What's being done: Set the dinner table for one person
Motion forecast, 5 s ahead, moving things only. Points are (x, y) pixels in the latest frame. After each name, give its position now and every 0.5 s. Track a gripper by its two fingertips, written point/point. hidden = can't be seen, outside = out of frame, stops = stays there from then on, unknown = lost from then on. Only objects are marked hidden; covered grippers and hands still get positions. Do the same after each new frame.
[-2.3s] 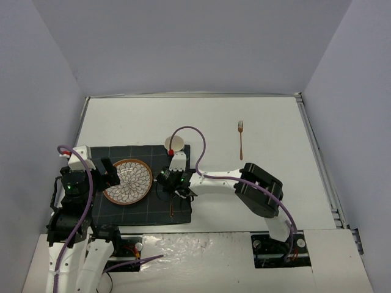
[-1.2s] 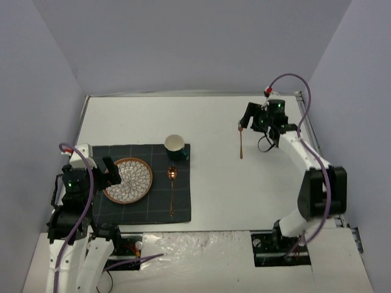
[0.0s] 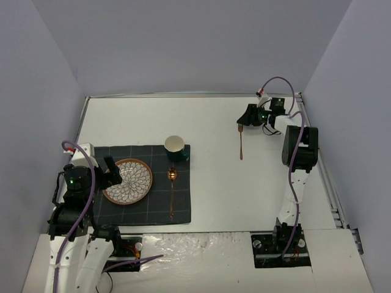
copper fork: (241, 140) (240, 141) (240, 143) (237, 147) (218, 147) (198, 149) (188, 152) (184, 153) (183, 154) (181, 155) (172, 156)
left gripper: (107, 157)/(120, 175) (107, 157)/(120, 175) (107, 157)/(121, 174) (109, 156)/(123, 172) (111, 146)/(134, 161) (142, 137)/(164, 155) (169, 133)/(184, 153) (177, 131)/(186, 151) (177, 132)/(186, 150) (177, 136)/(183, 150) (170, 141)/(174, 152)
right gripper: (237, 121)/(243, 125) (237, 123)/(241, 126) (237, 125)/(240, 127) (237, 127)/(239, 129) (220, 124)/(222, 125) (201, 123)/(202, 125) (191, 125)/(193, 127) (187, 126)/(188, 128) (186, 126)/(187, 128) (185, 128)/(192, 134) (186, 134)/(202, 146)

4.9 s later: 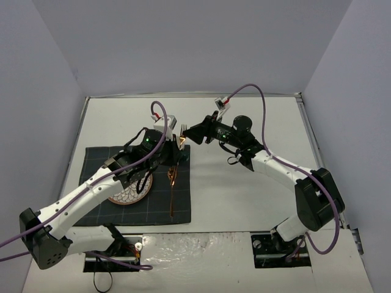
copper fork: (178, 155) (147, 158) (113, 161) (94, 168) (92, 172) (91, 173) (90, 173) (89, 173) (89, 174) (90, 176) (92, 180)
left gripper: (177, 140)/(181, 151) (145, 145)/(150, 154) (112, 150)/(116, 156) (92, 157)/(97, 160) (91, 161)/(95, 163) (91, 162)/(95, 164) (90, 162)/(94, 164) (89, 162)/(93, 164) (90, 163)/(93, 165) (90, 165)/(94, 167) (90, 168)/(96, 170)
right gripper: (183, 132)/(199, 143) (197, 141)/(213, 155) (213, 151)/(228, 168) (218, 160)/(233, 178) (214, 166)/(231, 183) (212, 167)/(229, 182) (213, 167)/(230, 183) (217, 170)/(235, 188) stops

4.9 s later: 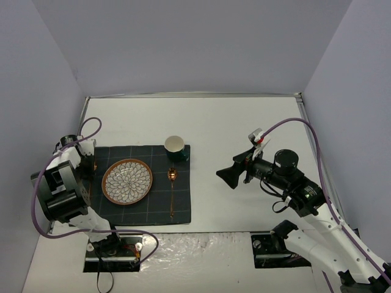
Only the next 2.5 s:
left gripper: (90, 168)/(95, 170) (85, 162)/(94, 165) (73, 148)/(88, 153) (7, 161)/(70, 148) (28, 200)/(67, 190) (27, 215)/(64, 205)
right gripper: (216, 173)/(233, 189) (217, 170)/(234, 187) (221, 164)/(237, 182) (251, 147)/(280, 138) (289, 154)/(321, 151) (298, 161)/(331, 161)

